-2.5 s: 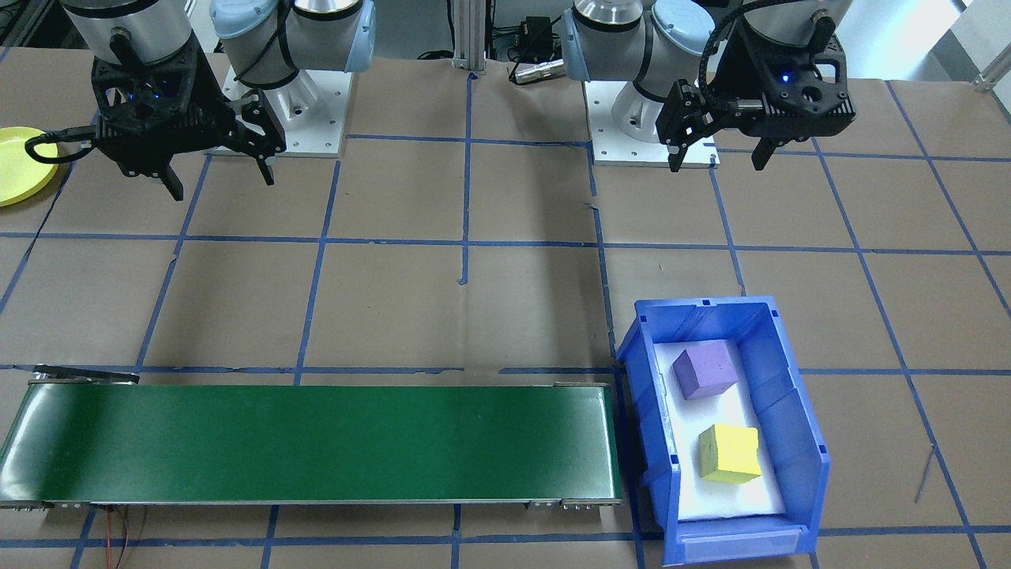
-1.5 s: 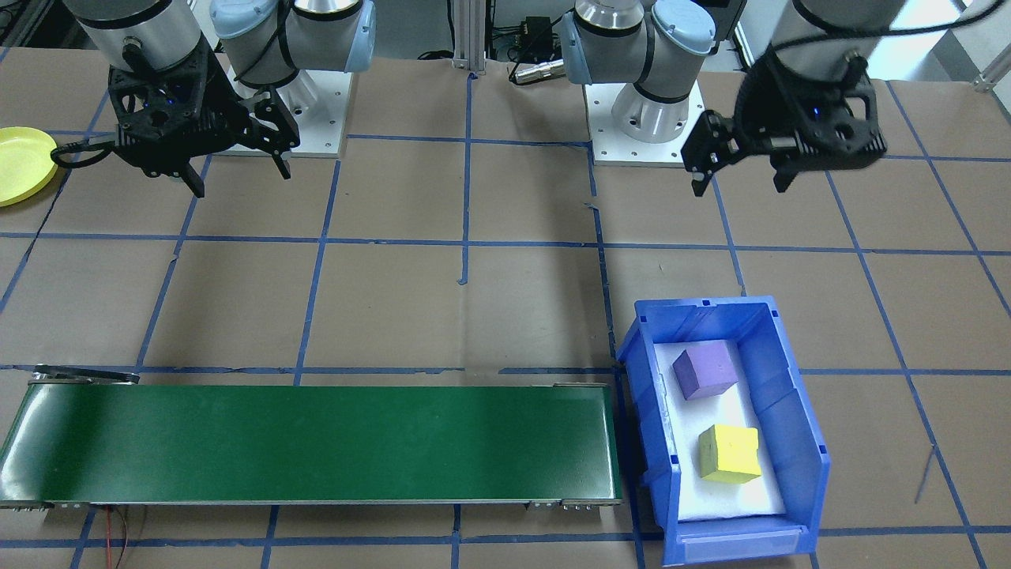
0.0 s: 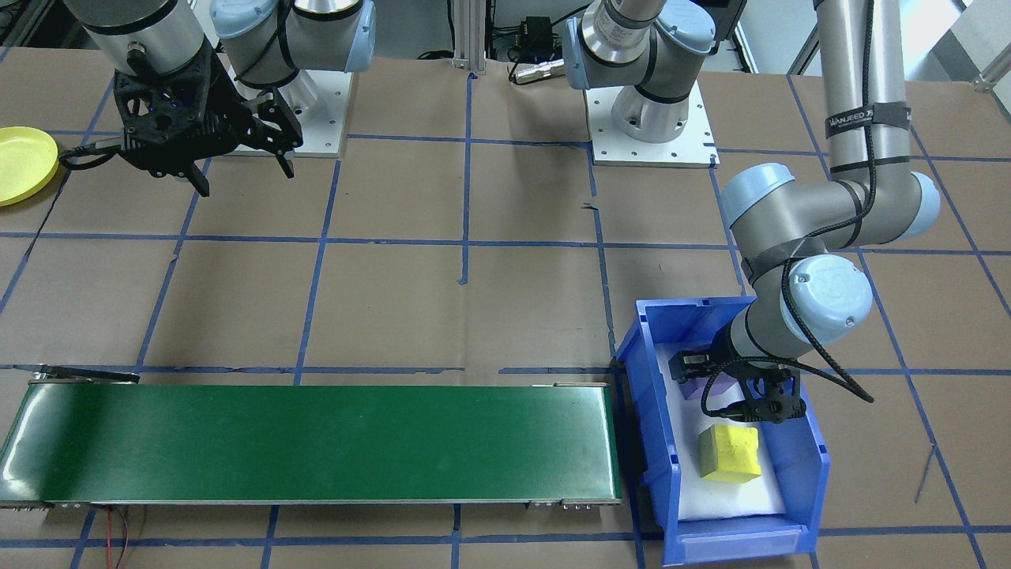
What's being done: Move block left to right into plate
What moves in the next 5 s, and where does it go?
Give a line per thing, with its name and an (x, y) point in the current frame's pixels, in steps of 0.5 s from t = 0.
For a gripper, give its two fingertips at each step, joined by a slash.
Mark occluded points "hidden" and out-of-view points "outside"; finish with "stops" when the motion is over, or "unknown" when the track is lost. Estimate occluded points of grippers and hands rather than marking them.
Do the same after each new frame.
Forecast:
purple block: (705, 370) (672, 389) (638, 408) (605, 426) (578, 428) (551, 430) (524, 430) (498, 430) (473, 430) (448, 430) (423, 430)
yellow block: (730, 452) (730, 452) (730, 452) (730, 452) (730, 452) (730, 452) (730, 452) (730, 452) (730, 451) (733, 440) (735, 428)
left gripper: (205, 196)/(291, 177) (205, 196)/(291, 177) (205, 196)/(291, 177) (205, 196)/(291, 177) (205, 265)/(289, 246) (205, 335)/(288, 316) (208, 381)/(301, 359) (211, 420)/(319, 396) (214, 457)/(335, 430) (227, 453)/(344, 425) (240, 450)/(352, 419)
right gripper: (682, 381)/(735, 387) (649, 393)/(701, 401) (615, 405)/(668, 416) (582, 417)/(634, 430) (570, 411)/(631, 426) (558, 404)/(629, 421) (599, 415)/(668, 433) (652, 431)/(718, 448) (703, 445)/(765, 462) (706, 434)/(766, 450) (708, 423)/(767, 437)

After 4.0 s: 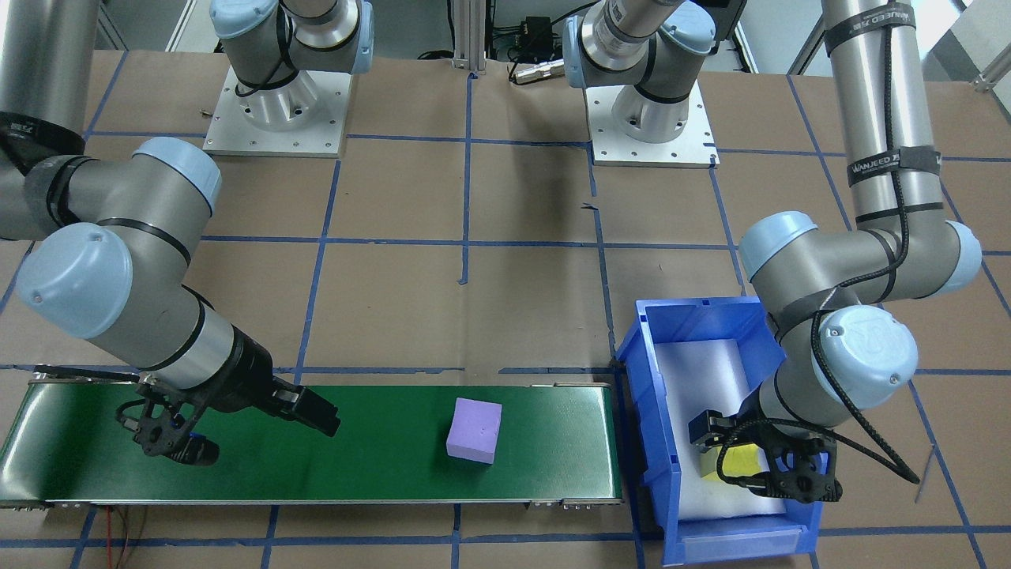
purple block: (474, 430) (449, 430) (424, 430) (398, 431) (374, 433) (350, 436) (326, 439) (299, 440) (278, 439) hidden hidden
yellow block: (730, 452) (732, 440) (735, 429) (681, 417) (613, 414) (589, 421) (565, 428) (544, 431) (522, 431) (492, 431) (461, 431)
left gripper: (213, 457)/(335, 430) (226, 454)/(343, 425) (239, 450)/(352, 420) (245, 450)/(356, 417) (246, 453)/(355, 420) (250, 460)/(351, 426) (254, 466)/(347, 431) (251, 464)/(332, 430) (243, 455)/(311, 422) outside outside
right gripper: (703, 446)/(765, 463) (706, 435)/(766, 450) (708, 424)/(767, 437) (656, 410)/(712, 424) (594, 401)/(652, 415) (581, 398)/(647, 413) (567, 396)/(642, 411) (578, 367)/(661, 378) (618, 304)/(705, 308) (647, 247)/(735, 250) (677, 190)/(765, 191)

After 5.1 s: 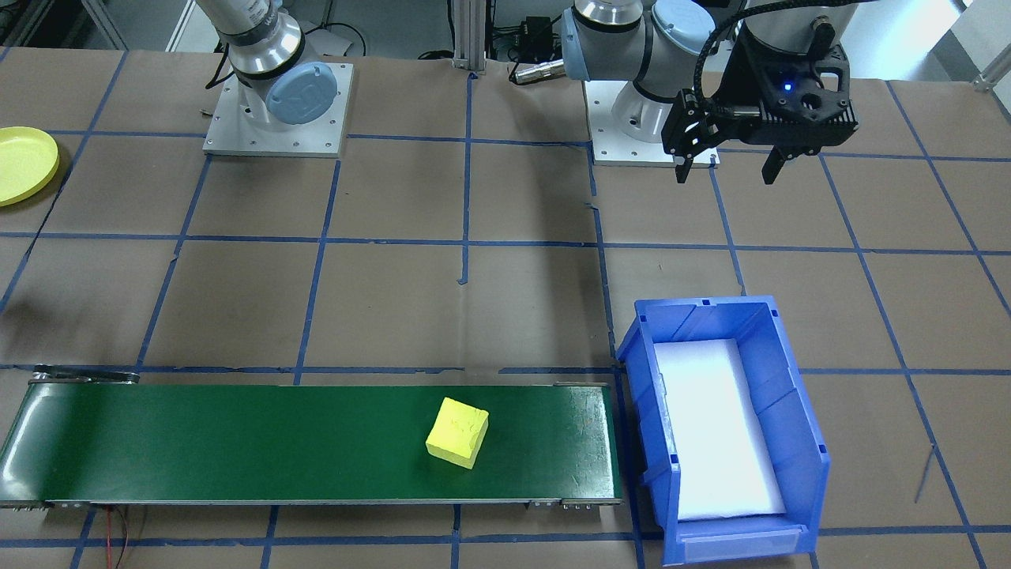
yellow block: (457, 431) (431, 432) (406, 433) (379, 433) (352, 433) (327, 434) (301, 434) (281, 437) (262, 440) (214, 416) (71, 304)
left gripper: outside outside outside outside (49, 370)/(134, 360) (99, 409)/(203, 389) (155, 453)/(280, 422) (180, 468)/(298, 432) (191, 472)/(291, 433) (171, 443)/(249, 406) (50, 312)/(90, 290)

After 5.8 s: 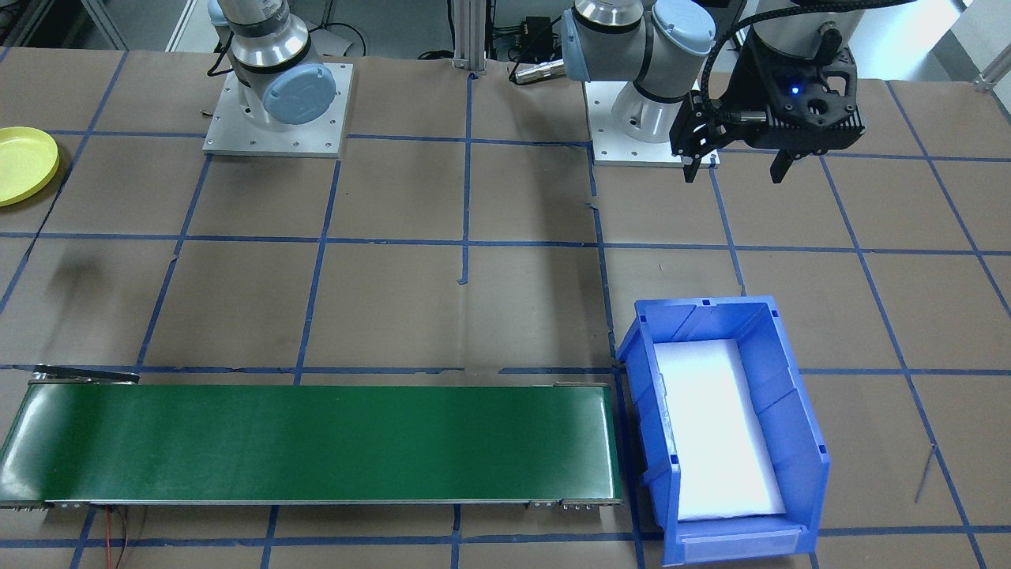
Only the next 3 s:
left gripper: outside (0, 158)/(32, 145) outside outside outside (40, 180)/(128, 179) (128, 161)/(221, 161)

